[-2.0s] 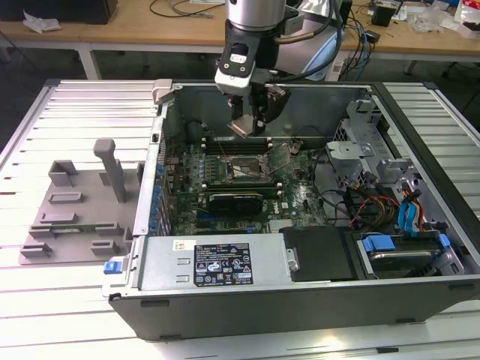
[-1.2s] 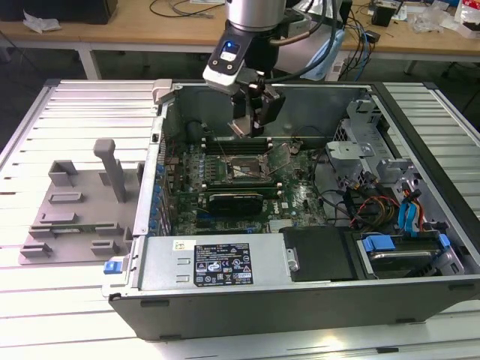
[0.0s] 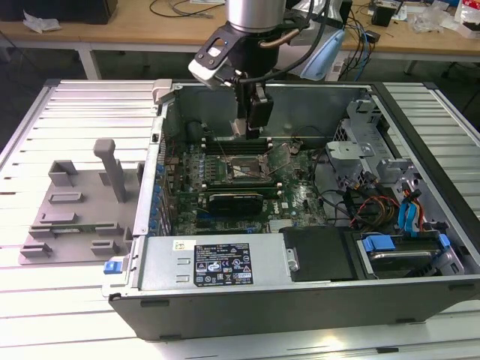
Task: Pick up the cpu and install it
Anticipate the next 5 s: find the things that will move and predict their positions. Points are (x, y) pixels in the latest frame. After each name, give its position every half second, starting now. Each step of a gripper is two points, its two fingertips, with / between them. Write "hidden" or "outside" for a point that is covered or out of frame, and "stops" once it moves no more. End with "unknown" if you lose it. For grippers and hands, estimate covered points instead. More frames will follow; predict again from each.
square silver CPU: (246, 128) (246, 128) (246, 132) (246, 135) (246, 139) (246, 141) (245, 144) (245, 147) (245, 149) stops
gripper: (251, 139)/(243, 123) (250, 140)/(244, 123) (250, 143)/(244, 126) (249, 148)/(244, 131) (249, 150)/(244, 133) (249, 151)/(244, 135) (248, 154)/(244, 137) (247, 157)/(244, 141) (247, 160)/(243, 144) stops

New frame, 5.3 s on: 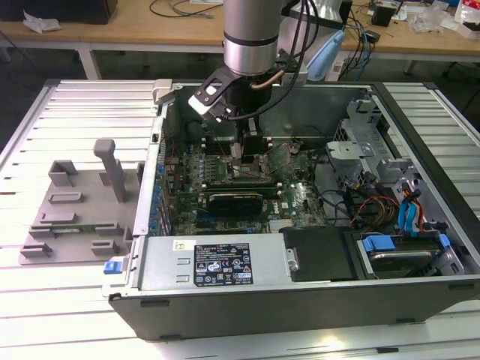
square silver CPU: (245, 152) (245, 154) (245, 155) (245, 156) (245, 158) (245, 160) (245, 162) stops
gripper: (246, 162)/(243, 146) (246, 165)/(243, 149) (248, 166)/(244, 151) (247, 167)/(244, 152) (248, 168)/(244, 153) (247, 170)/(244, 155) (247, 172)/(244, 157) (248, 174)/(245, 159) stops

